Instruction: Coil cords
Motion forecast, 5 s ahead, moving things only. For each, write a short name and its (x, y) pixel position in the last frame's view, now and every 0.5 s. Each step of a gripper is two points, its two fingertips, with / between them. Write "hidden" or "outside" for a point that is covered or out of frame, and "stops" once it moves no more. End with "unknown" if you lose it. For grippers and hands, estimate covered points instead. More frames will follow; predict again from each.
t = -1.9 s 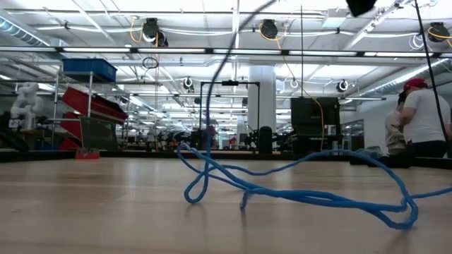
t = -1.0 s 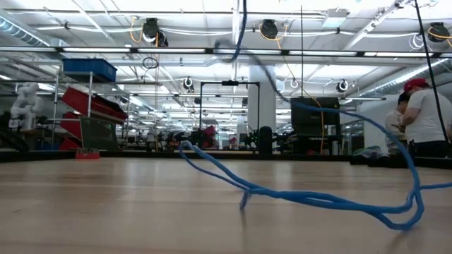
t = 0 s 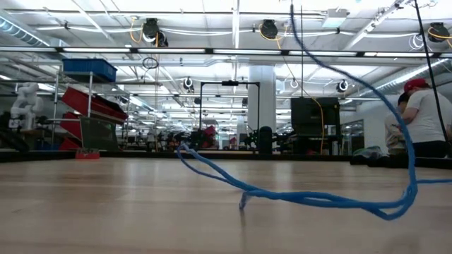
blue cord: (330, 162) (325, 162) (319, 161) (314, 161) (322, 163) (324, 163) stops
black robot gripper: outside outside outside outside outside outside (294, 20)/(294, 7) (255, 23)/(260, 21) (298, 83)/(303, 87) (362, 97)/(367, 102) outside

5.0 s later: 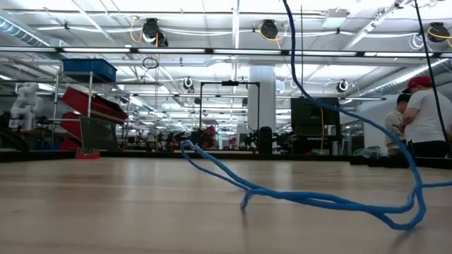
blue cord: (326, 164) (325, 164) (326, 163) (332, 162) (336, 148) (328, 94) (343, 74) (359, 83) (394, 103) (363, 104) (340, 97)

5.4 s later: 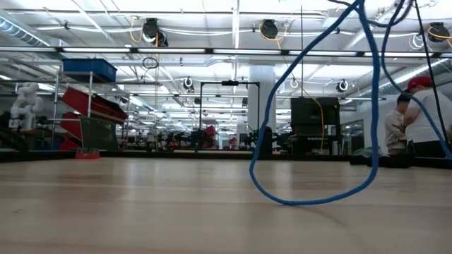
blue cord: (350, 95) (360, 95) (367, 99) (371, 105) (374, 111) (367, 115) (336, 95) (338, 95) (337, 100) (333, 107) (346, 102)
black robot gripper: outside outside outside outside outside outside (375, 29)/(379, 35) (367, 63)/(372, 68) outside outside outside

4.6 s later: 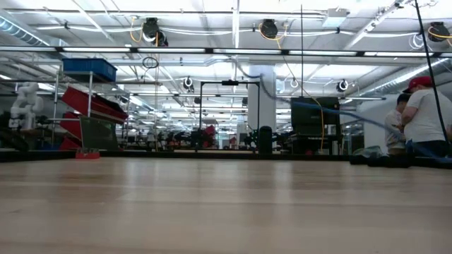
blue cord: (332, 109) (337, 107) (303, 125) (269, 142) (251, 153) (250, 155) (251, 154) (263, 154) (269, 149) (275, 145) (279, 142)
black robot gripper: outside outside outside outside outside (210, 15)/(194, 0) (206, 11)/(198, 4) (220, 7)/(224, 13) outside outside outside

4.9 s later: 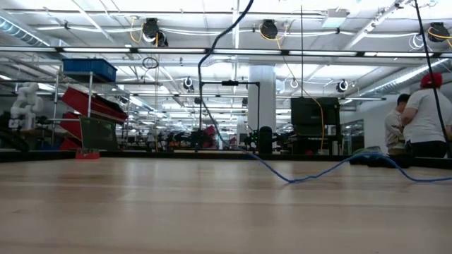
blue cord: (279, 141) (279, 144) (276, 144) (272, 143) (268, 143) (268, 143) (268, 143) (270, 142) (274, 140) stops

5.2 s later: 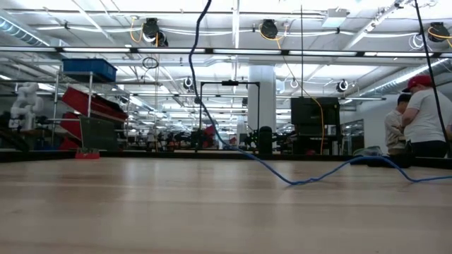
blue cord: (274, 143) (277, 144) (281, 143) (283, 143) (285, 143) (284, 143) (285, 149) (306, 152) (390, 143) (437, 122) (442, 166)
black robot gripper: outside outside outside outside outside outside (190, 18)/(177, 9) (196, 25)/(200, 31) outside outside outside

